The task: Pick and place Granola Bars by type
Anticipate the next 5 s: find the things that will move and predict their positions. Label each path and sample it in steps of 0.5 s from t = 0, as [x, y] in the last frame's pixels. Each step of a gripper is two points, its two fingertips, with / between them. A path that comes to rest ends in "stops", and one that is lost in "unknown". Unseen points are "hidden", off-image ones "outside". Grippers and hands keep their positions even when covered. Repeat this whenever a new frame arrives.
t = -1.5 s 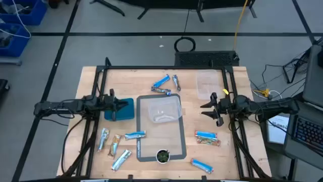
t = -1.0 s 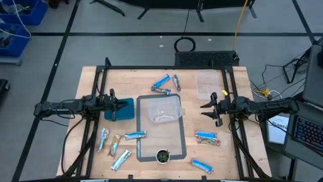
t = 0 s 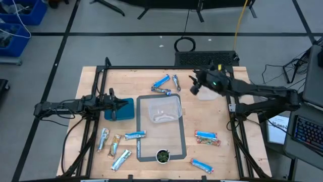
blue granola bar: [206, 134] [206, 134] [206, 134] [206, 135] [206, 136] [205, 133] [201, 125] [196, 116] [198, 97] [208, 72] [208, 74]
robot's right gripper: [190, 75]/[193, 71] [202, 116]/[203, 113] [206, 131]/[207, 128] [204, 135]/[206, 132] [207, 135]/[208, 134] [204, 131]/[204, 131] [194, 123]/[194, 123] [197, 113]/[197, 113] [200, 94]/[200, 94] [210, 71]/[210, 71] [214, 55]/[214, 55]

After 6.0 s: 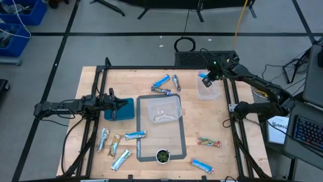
blue granola bar: [207, 77] [206, 80] [205, 82] stops
robot's right gripper: [208, 75]/[208, 75] [208, 76]/[208, 76] [208, 76]/[208, 75] [204, 76]/[206, 75] [189, 84]/[190, 82] [195, 99]/[194, 97] [199, 122]/[198, 118] [204, 133]/[203, 129] [206, 128]/[205, 124] [210, 120]/[209, 117] [213, 120]/[212, 116]

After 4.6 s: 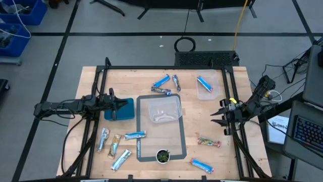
green and brown granola bar: [209, 142] [209, 142] [209, 142] [209, 142] [209, 142] [209, 142] [209, 142] [208, 140] [204, 132] [201, 125] [200, 119]
robot's right gripper: [211, 119]/[210, 115] [212, 121]/[211, 118] [210, 127]/[208, 123] [207, 137]/[208, 134] [211, 143]/[212, 141] [214, 144]/[215, 142] [215, 143]/[216, 141] [212, 140]/[213, 139] [207, 131]/[207, 131] [206, 125]/[206, 125] [203, 118]/[203, 118]

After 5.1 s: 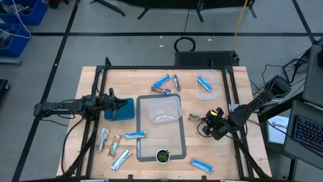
green and brown granola bar: [199, 118] [198, 115] [197, 112] [196, 106] [196, 103] [197, 101] [198, 100] [199, 95] [202, 87] [204, 80] [207, 78]
robot's right gripper: [203, 118]/[203, 118] [201, 115]/[201, 115] [200, 112]/[200, 111] [199, 104]/[199, 104] [200, 101]/[200, 101] [201, 100]/[201, 100] [199, 99]/[199, 99] [200, 93]/[200, 93] [204, 86]/[204, 86] [207, 80]/[207, 80] [209, 77]/[209, 77]

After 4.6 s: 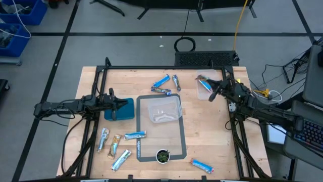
green and brown granola bar: [205, 79] [207, 77] [211, 71] [208, 70] [207, 74] [207, 79] [206, 82] [206, 84] [206, 84] stops
robot's right gripper: [208, 79]/[208, 79] [209, 77]/[209, 77] [214, 72]/[214, 72] [213, 71]/[213, 71] [211, 75]/[211, 75] [212, 81]/[212, 81] [212, 83]/[212, 83] [214, 83]/[214, 83] [213, 85]/[213, 85] [212, 86]/[212, 86] [209, 88]/[209, 88]

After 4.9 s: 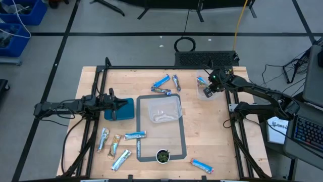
blue granola bar: [205, 83] [205, 83] [205, 83] [205, 83] [205, 83] [205, 83] [205, 83] [204, 84] [202, 86] [200, 88] [198, 90]
green and brown granola bar: [206, 86] [206, 88] [205, 88] [205, 88] [205, 88] [205, 89] [205, 89] [204, 90] [202, 91] [200, 93] [198, 96]
clear plastic container: [208, 85] [208, 85] [208, 85] [208, 85] [208, 85] [208, 85] [208, 85] [207, 86] [205, 87] [204, 89] [202, 91]
robot's right gripper: [210, 87]/[210, 87] [208, 89]/[208, 89] [206, 91]/[206, 91] [206, 91]/[206, 91] [205, 91]/[206, 90] [203, 90]/[206, 88] [202, 90]/[205, 89] [202, 89]/[205, 87] [201, 91]/[205, 87] [191, 99]/[193, 94] [191, 104]/[192, 99]

